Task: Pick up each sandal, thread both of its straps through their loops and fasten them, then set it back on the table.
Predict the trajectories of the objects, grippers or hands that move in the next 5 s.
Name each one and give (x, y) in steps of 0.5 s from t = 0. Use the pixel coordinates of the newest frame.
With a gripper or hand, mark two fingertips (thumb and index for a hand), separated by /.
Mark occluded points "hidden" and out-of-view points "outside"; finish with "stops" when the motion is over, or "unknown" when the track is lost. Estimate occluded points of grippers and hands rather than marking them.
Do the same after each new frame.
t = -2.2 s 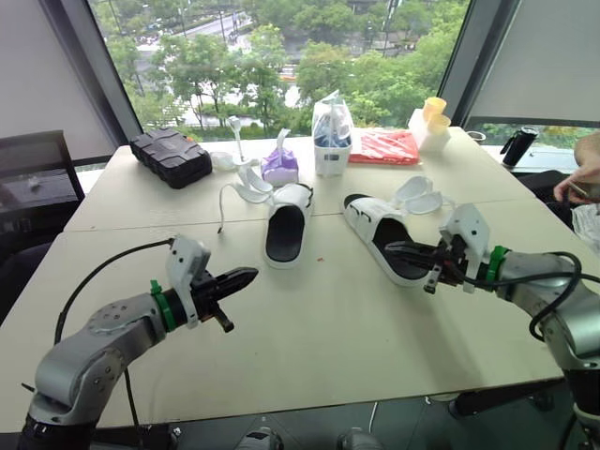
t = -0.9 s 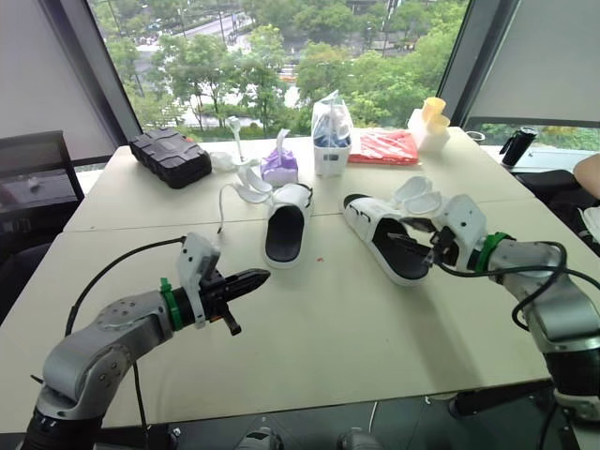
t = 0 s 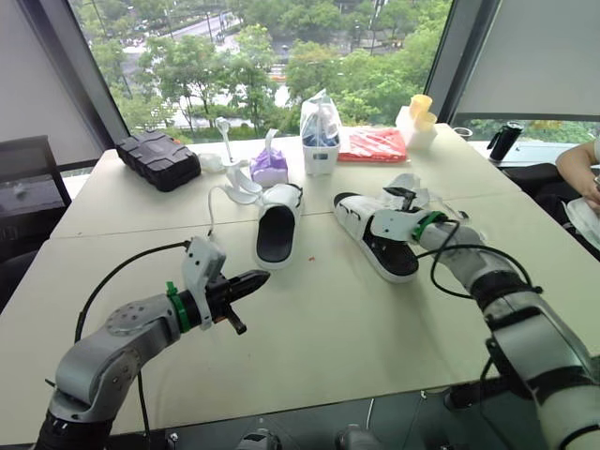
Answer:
white sandal with black insole: (375, 233) (376, 233) (367, 239) (347, 280) (341, 292) (340, 284) (341, 281) (338, 282) (326, 283) stops
left gripper: (270, 273)/(269, 276) (270, 279)/(269, 282) (270, 279)/(269, 282) (273, 276)/(272, 279) (274, 277)/(273, 280) (277, 277)/(276, 280) (281, 276)/(280, 280) (287, 275)/(286, 281) (291, 277)/(289, 282) (284, 286)/(284, 292) (296, 288)/(296, 293)
right gripper: (378, 191)/(370, 221) (360, 195)/(359, 216) (350, 213)/(350, 222) (323, 268)/(326, 273) (319, 288)/(322, 291) (320, 279)/(322, 283) (328, 266)/(333, 280) (343, 247)/(349, 278) (360, 221)/(359, 265) (343, 228)/(342, 266) (333, 237)/(333, 270)
human hand: (595, 191)/(598, 205) (595, 194)/(598, 207) outside outside outside outside outside outside (580, 194)/(570, 196) (582, 196)/(571, 198) (581, 192)/(571, 192)

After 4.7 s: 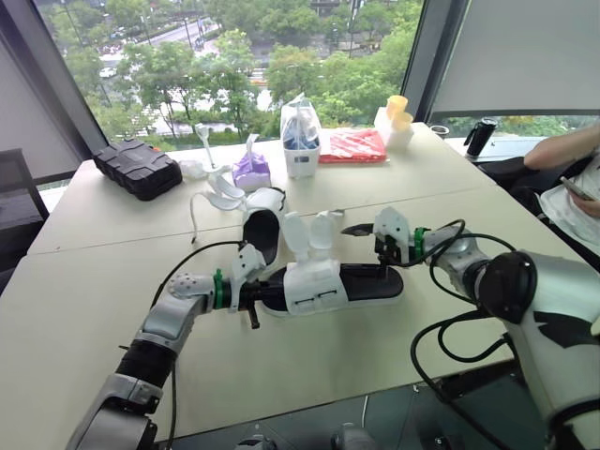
white sandal with black insole: (328, 284) (332, 283) (345, 290) (340, 291) (339, 292) (341, 292) (340, 292) (339, 292) (338, 291) (336, 284) (342, 298)
left gripper: (292, 289)/(292, 294) (299, 287)/(299, 292) (310, 296)/(310, 302) (306, 298)/(306, 304) stops
right gripper: (340, 232)/(339, 268) (328, 240)/(329, 271) (316, 251)/(322, 277) (313, 252)/(320, 275) (342, 244)/(343, 277) (346, 237)/(345, 246) (323, 226)/(321, 229) (299, 218)/(298, 222) (299, 209)/(298, 213) (306, 223)/(306, 227) (328, 289)/(326, 299)
human hand: (580, 195)/(570, 197) (581, 190)/(571, 188) (579, 193)/(568, 192) (580, 194)/(569, 192) (583, 195)/(573, 193) (587, 195)/(577, 194) (585, 194)/(575, 193) (584, 194)/(574, 192) (584, 194)/(574, 192) (592, 195)/(583, 193) (586, 198)/(576, 196)

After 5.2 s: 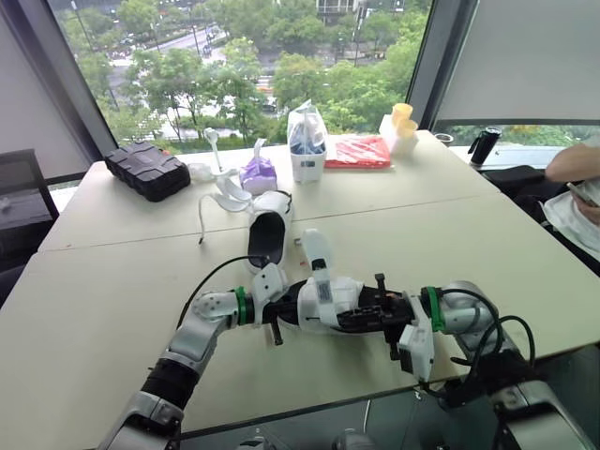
right gripper: (337, 316)/(334, 328) (325, 324)/(325, 328) (338, 308)/(343, 324) (351, 292)/(360, 319) (364, 282)/(375, 318) (379, 300)/(382, 326) (379, 320)/(375, 339) (358, 341)/(352, 355) (343, 340)/(342, 343) (350, 313)/(350, 316) (350, 288)/(350, 290)

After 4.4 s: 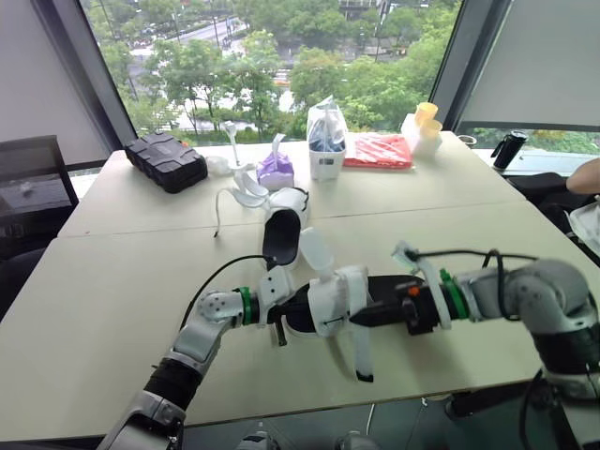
right gripper: (350, 318)/(350, 321) (350, 293)/(350, 295) (351, 267)/(351, 270) (348, 260)/(348, 263) (347, 259)/(347, 262) (345, 262)/(345, 266) (339, 270)/(340, 273) (339, 274)/(341, 277) (345, 279)/(347, 283) (345, 287)/(346, 291) (352, 289)/(354, 303)

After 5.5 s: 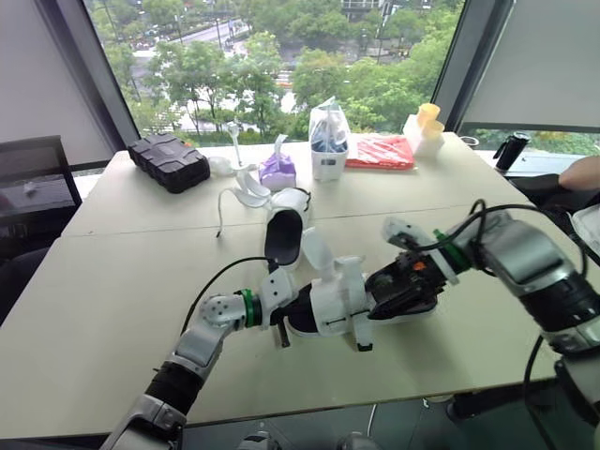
right gripper: (365, 286)/(367, 317) (385, 321)/(387, 348) (369, 336)/(362, 356) (357, 354)/(355, 361) (378, 410)/(378, 415) (379, 352)/(379, 357) (359, 312)/(359, 316) (351, 274)/(348, 293) (345, 260)/(344, 265) (324, 248)/(322, 252) (298, 238)/(296, 243)

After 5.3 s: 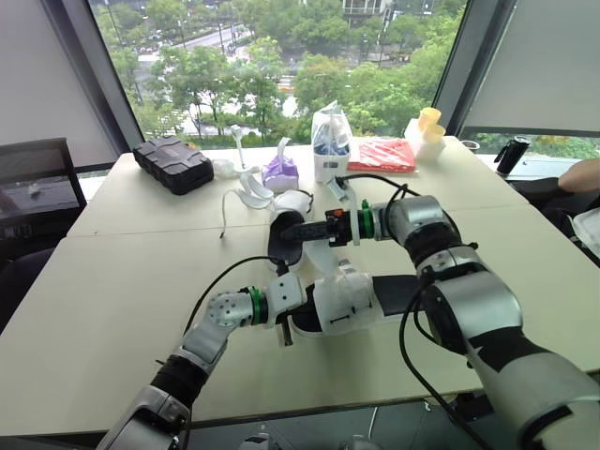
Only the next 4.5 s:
right gripper: (283, 232)/(280, 237) (285, 223)/(284, 226) (298, 228)/(297, 231) (317, 285)/(317, 288) (346, 327)/(357, 360) (377, 336)/(392, 389) (379, 336)/(383, 377) (360, 331)/(357, 362) (339, 306)/(338, 324) (319, 281)/(319, 285)

